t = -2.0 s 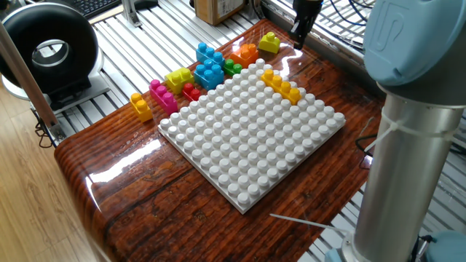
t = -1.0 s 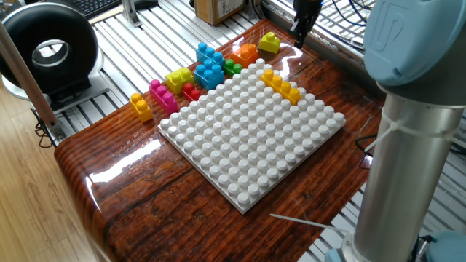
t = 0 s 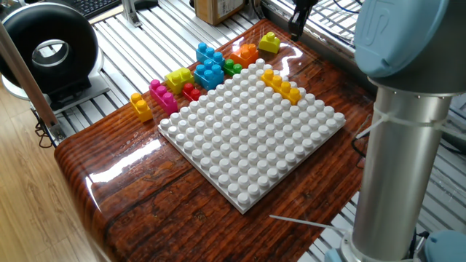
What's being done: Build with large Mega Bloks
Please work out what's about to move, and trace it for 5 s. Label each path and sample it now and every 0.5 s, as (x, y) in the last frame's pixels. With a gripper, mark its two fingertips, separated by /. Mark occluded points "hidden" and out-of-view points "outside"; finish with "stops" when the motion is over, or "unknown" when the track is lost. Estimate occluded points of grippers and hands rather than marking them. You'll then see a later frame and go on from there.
gripper: (291, 44)/(300, 32) (286, 40)/(295, 29) (285, 39)/(292, 31) (290, 36)/(293, 33) (285, 37)/(291, 31) (278, 37)/(285, 31) (269, 39)/(276, 31) (266, 40)/(272, 32) (265, 42)/(271, 34) (265, 44)/(271, 36) (267, 45)/(271, 40)

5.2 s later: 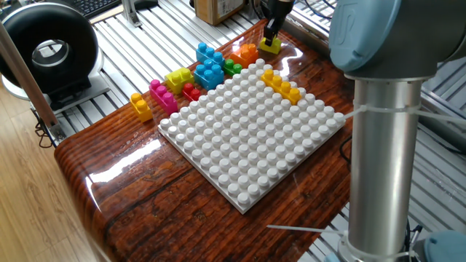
lime green single-stud block: (270, 44) (273, 42) (274, 41) (271, 37) (267, 35) (266, 39) (264, 44) (264, 47) (261, 51) stops
gripper: (269, 44)/(271, 42) (273, 39)/(273, 39) (269, 34)/(269, 34) (263, 34)/(263, 34) (260, 40)/(261, 40) (262, 44)/(262, 44) (261, 48)/(261, 48) (259, 51)/(259, 51) (255, 57)/(255, 57) (253, 59)/(253, 59) (250, 61)/(250, 61)

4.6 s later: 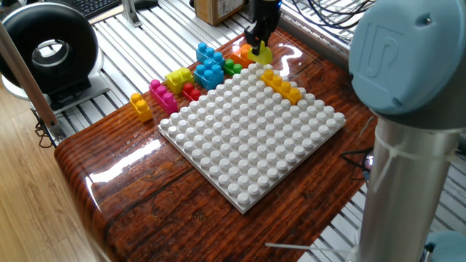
lime green single-stud block: (260, 54) (260, 54) (260, 54) (250, 65) (249, 69) stops
gripper: (254, 58)/(255, 57) (252, 61)/(252, 60) (250, 62)/(250, 62) (249, 63)/(249, 63) (248, 65)/(248, 65) (248, 67)/(248, 67) (248, 70)/(248, 70) (247, 72)/(248, 72) (243, 73)/(252, 68) (242, 71)/(253, 63) (244, 65)/(254, 57)

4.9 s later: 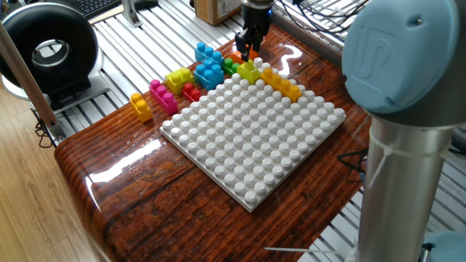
gripper: (244, 61)/(255, 52) (243, 55)/(253, 46) (242, 51)/(252, 42) (243, 48)/(249, 43) (243, 47)/(250, 42) (238, 47)/(250, 39) (235, 50)/(248, 41) (235, 52)/(249, 42) (237, 55)/(250, 44) stops

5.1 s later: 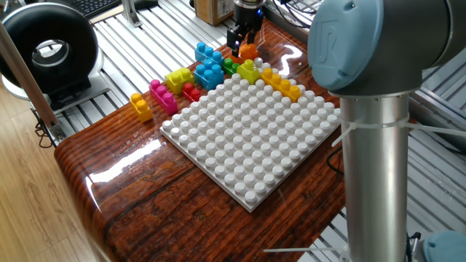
orange block: (245, 55) (245, 55) (245, 55) (230, 41) (229, 46) (228, 52) (228, 52) (225, 59) (220, 62) (229, 66) (236, 70)
gripper: (235, 57)/(249, 47) (240, 59)/(249, 52) (241, 52)/(241, 52) (232, 44)/(233, 44) (227, 43)/(227, 43) (226, 50)/(226, 50) (225, 59)/(226, 59) (221, 60)/(221, 60) (217, 62)/(217, 61) (227, 64)/(227, 64) (234, 69)/(235, 69)

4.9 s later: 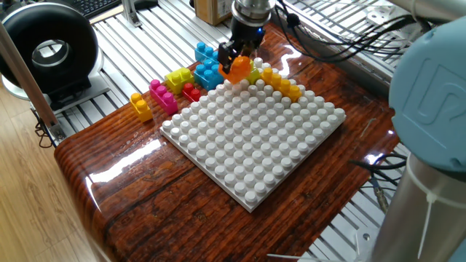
orange block: (235, 69) (237, 73) (237, 74) (239, 76) (239, 76) (234, 84) stops
gripper: (234, 69)/(235, 69) (237, 74)/(238, 74) (237, 79)/(237, 79) (236, 80)/(237, 80) (235, 81)/(235, 81) (233, 82)/(234, 82) (232, 83)/(232, 83) (232, 84)/(233, 84) (232, 86)/(232, 86) (229, 87)/(232, 86) (226, 90)/(238, 83)

